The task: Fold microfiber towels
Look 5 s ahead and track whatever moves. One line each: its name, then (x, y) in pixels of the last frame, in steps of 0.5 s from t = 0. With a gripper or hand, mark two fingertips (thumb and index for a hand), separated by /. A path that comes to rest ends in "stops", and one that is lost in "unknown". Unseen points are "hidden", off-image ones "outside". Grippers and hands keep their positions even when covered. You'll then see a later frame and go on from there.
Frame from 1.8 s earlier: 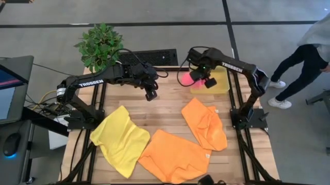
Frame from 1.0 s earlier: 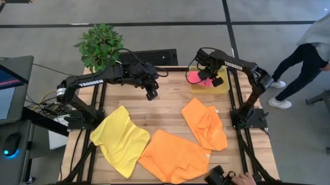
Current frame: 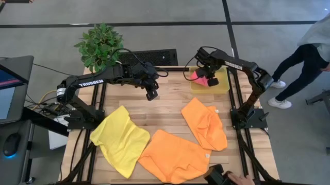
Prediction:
yellow microfiber towel: (120, 140) (120, 140) (120, 140) (120, 140) (120, 140) (120, 141) (122, 139) (130, 129) (138, 119) (141, 114) (142, 113)
hand on the right: (233, 180)/(228, 174) (231, 180)/(229, 172) (232, 183)/(234, 176) outside outside outside outside outside outside outside outside
robot's left gripper: (157, 83)/(158, 87) (157, 83)/(158, 87) (155, 84)/(157, 88) (139, 94)/(141, 98) (123, 116)/(126, 120) (122, 116)/(127, 117) (128, 115)/(132, 117) (140, 107)/(143, 109) (154, 98)/(157, 101) (164, 89)/(167, 92) (149, 102)/(153, 105)
robot's right gripper: (207, 77)/(207, 76) (207, 79)/(206, 74) (213, 77)/(212, 72) (205, 85)/(205, 79) (200, 97)/(199, 90) (199, 100)/(198, 93) (199, 100)/(198, 93) (198, 99)/(197, 92) stops

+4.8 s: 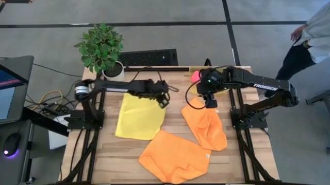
robot's left gripper: (161, 93)/(163, 96) (133, 121)/(137, 122) (113, 136)/(119, 136) (114, 135)/(119, 134) (119, 132)/(121, 132) (126, 127)/(126, 127) stops
robot's right gripper: (199, 96)/(198, 89) (198, 99)/(197, 92) (194, 101)/(193, 94) (190, 99)/(189, 92) (189, 99)/(188, 92) (179, 111)/(176, 105) (163, 125)/(159, 121) (162, 131)/(158, 128) (160, 127)/(157, 124) (159, 127)/(156, 124) (157, 128)/(154, 125)

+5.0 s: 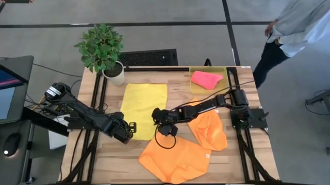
yellow microfiber towel: (143, 111) (144, 110) (144, 109) (144, 106) (146, 102) (147, 97) stops
robot's left gripper: (127, 128)/(127, 128) (127, 128)/(127, 128) (128, 127)/(128, 127) (127, 118)/(127, 118) (127, 103)/(127, 103) (130, 97)/(130, 97) (128, 93)/(128, 93) (122, 94)/(126, 94) (129, 95)/(133, 95) stops
robot's right gripper: (157, 128)/(154, 125) (157, 131)/(153, 128) (156, 124)/(156, 124) (160, 111)/(160, 111) (165, 97)/(165, 97) (166, 93)/(166, 92) (166, 92)/(166, 91) (166, 90)/(167, 86) (163, 107)/(162, 102) (162, 108)/(161, 103) (162, 102)/(162, 99)

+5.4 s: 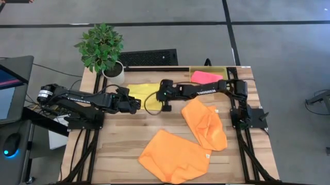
yellow microfiber towel: (147, 97) (148, 96) (148, 96) (148, 96) (148, 96) (148, 96) (151, 95) (154, 94) (157, 93) (160, 95) (162, 97)
robot's left gripper: (130, 97)/(134, 97) (130, 97)/(134, 98) (130, 98)/(134, 99) (128, 106)/(131, 106) (125, 110)/(128, 108) (125, 106)/(128, 104) (127, 103)/(128, 103) (138, 95)/(138, 95) (158, 93)/(158, 93) (166, 100)/(166, 100) (166, 103)/(168, 104)
robot's right gripper: (159, 95)/(159, 95) (163, 84)/(163, 84) (161, 86)/(163, 83) (165, 95)/(168, 89) (166, 102)/(167, 94) (168, 107)/(168, 99) (169, 107)/(169, 100) (172, 104)/(173, 96) (175, 102)/(175, 94) stops

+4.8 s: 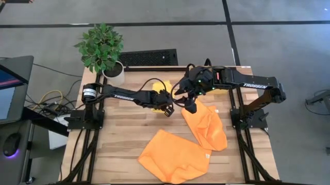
yellow microfiber towel: (162, 96) (162, 97) (162, 97) (162, 97) (162, 97) (163, 97) (164, 96) (171, 92) (184, 82) (193, 78) (201, 77)
robot's left gripper: (166, 104)/(167, 104) (167, 105)/(170, 108) (150, 101)/(153, 105) (143, 100)/(146, 104) stops
robot's right gripper: (175, 102)/(175, 94) (177, 103)/(177, 95) (181, 112)/(178, 105) (169, 117)/(166, 110) (167, 114)/(165, 107) (168, 110)/(166, 103) (170, 106)/(170, 106) (178, 96)/(178, 96) (187, 82)/(186, 82) (207, 77)/(206, 77) (215, 76)/(214, 76)

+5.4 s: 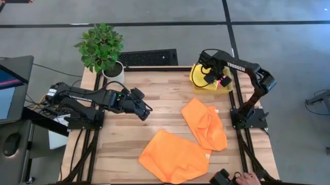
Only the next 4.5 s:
robot's left gripper: (142, 101)/(146, 105) (142, 101)/(146, 105) (142, 101)/(146, 105) (142, 102)/(146, 106) (142, 102)/(146, 107) (146, 105)/(150, 109) (151, 106)/(155, 109) stops
robot's right gripper: (219, 78)/(218, 77) (222, 77)/(221, 77) (221, 77)/(220, 76) (221, 77)/(219, 73) (225, 79)/(222, 73) (212, 93)/(212, 87) (208, 114)/(209, 108) (206, 122)/(211, 120) (205, 124)/(210, 121) (205, 124)/(208, 121)

